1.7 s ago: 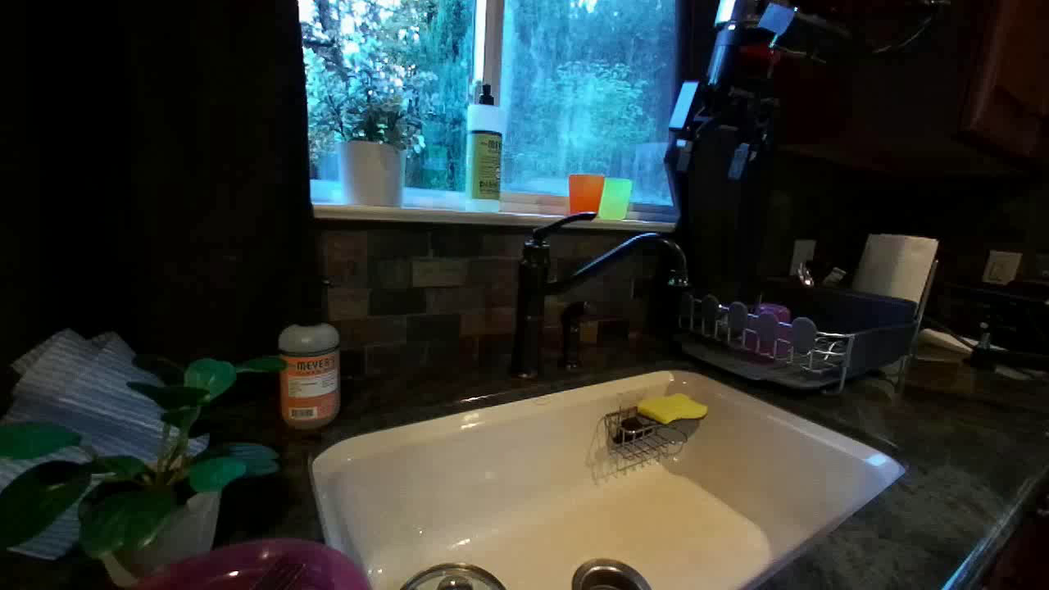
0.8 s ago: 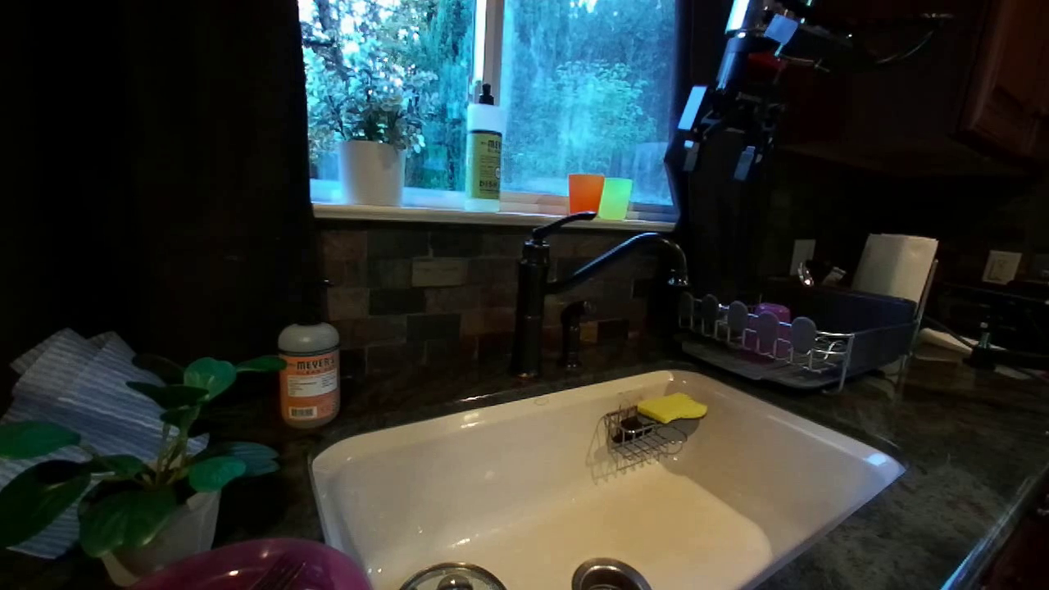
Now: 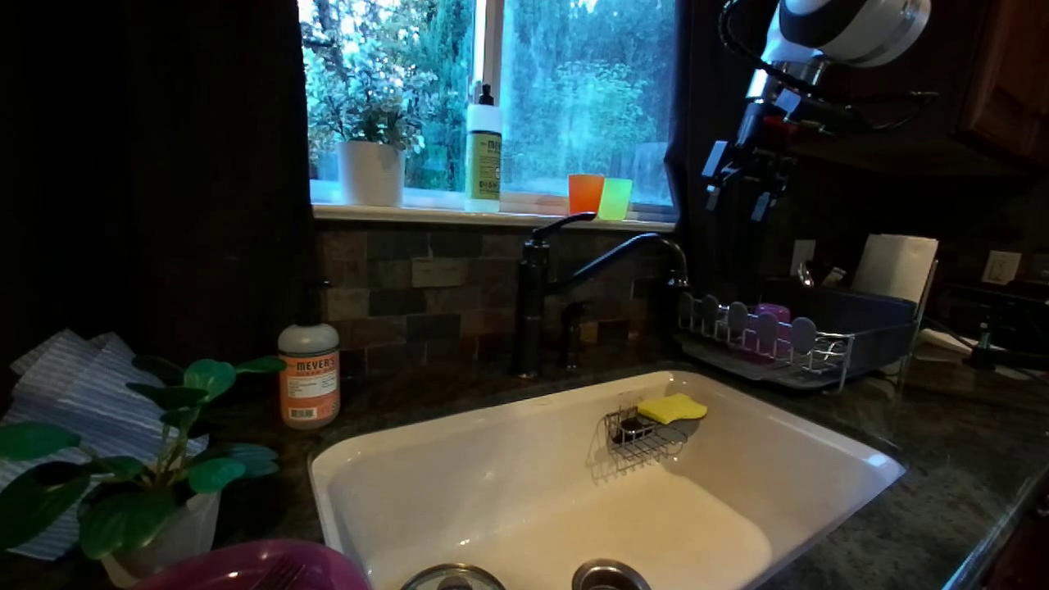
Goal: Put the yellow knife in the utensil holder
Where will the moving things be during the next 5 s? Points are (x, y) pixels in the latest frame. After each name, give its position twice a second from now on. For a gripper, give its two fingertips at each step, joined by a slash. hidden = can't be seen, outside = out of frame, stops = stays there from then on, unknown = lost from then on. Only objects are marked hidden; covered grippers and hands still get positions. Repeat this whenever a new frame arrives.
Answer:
gripper: (756, 221)/(714, 214) (755, 219)/(713, 212) (770, 223)/(732, 218) (822, 239)/(793, 235) (819, 238)/(790, 234) (818, 238)/(790, 234) (818, 238)/(790, 234) (822, 256)/(803, 255) (849, 285)/(841, 284) (855, 280)/(847, 279) (844, 281)/(843, 286)

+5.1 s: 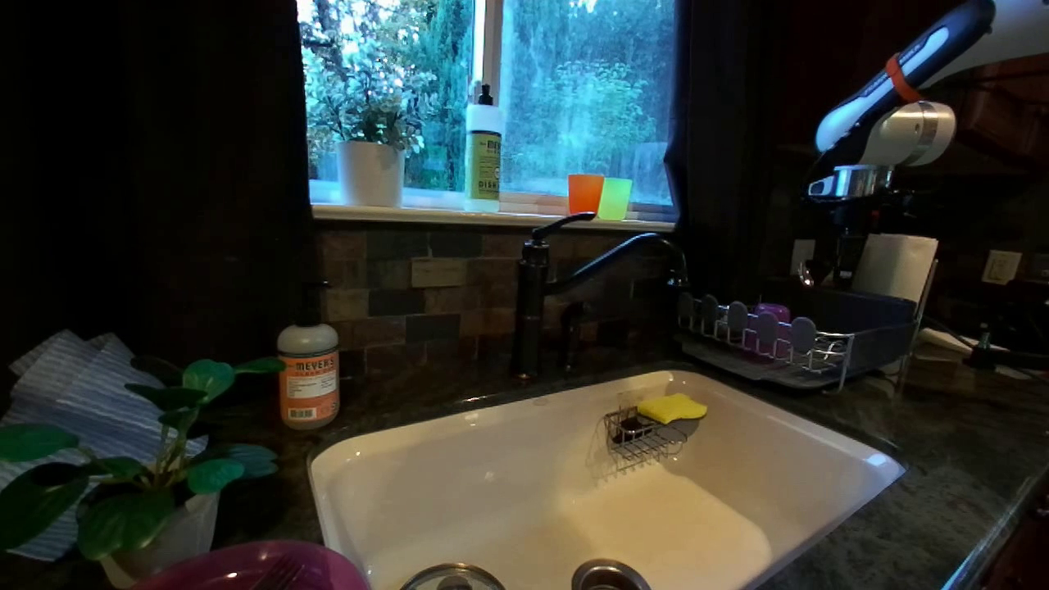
yellow knife: hidden hidden hidden hidden hidden hidden hidden hidden (824, 267) (874, 265) (899, 268)
gripper: (839, 282)/(843, 290) (813, 279)/(825, 296) (794, 294)/(801, 315) (791, 294)/(798, 316) (772, 298)/(779, 322) (759, 301)/(762, 320) (757, 311)/(758, 318) (760, 313)/(760, 314) (827, 266)/(828, 267) (910, 232)/(911, 232) (930, 241)/(931, 242)

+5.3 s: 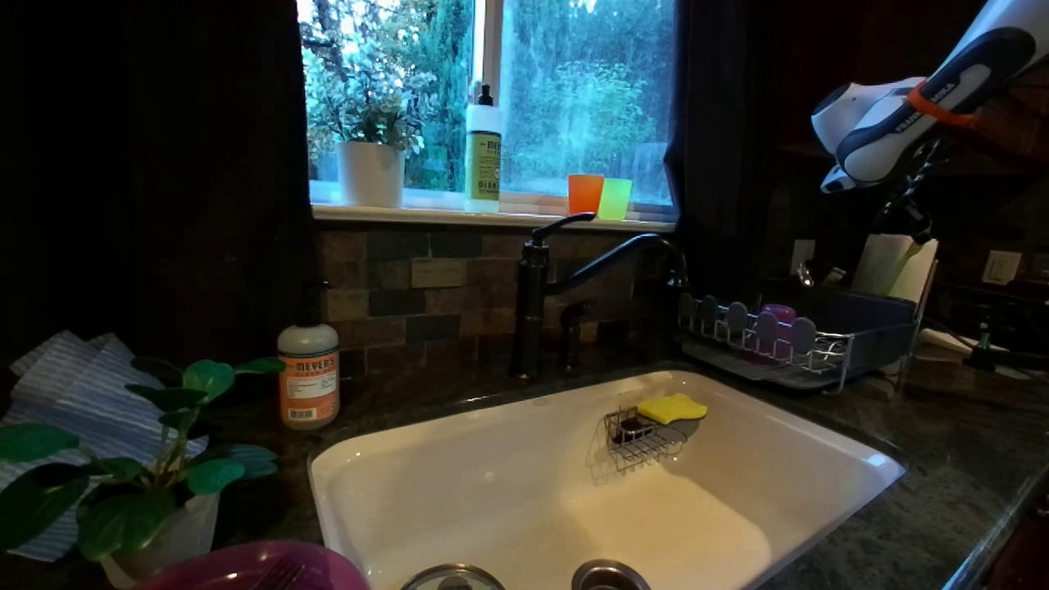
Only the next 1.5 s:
gripper: (923, 238)/(924, 239) (901, 248)/(914, 256) (892, 233)/(911, 245) (814, 208)/(837, 226)

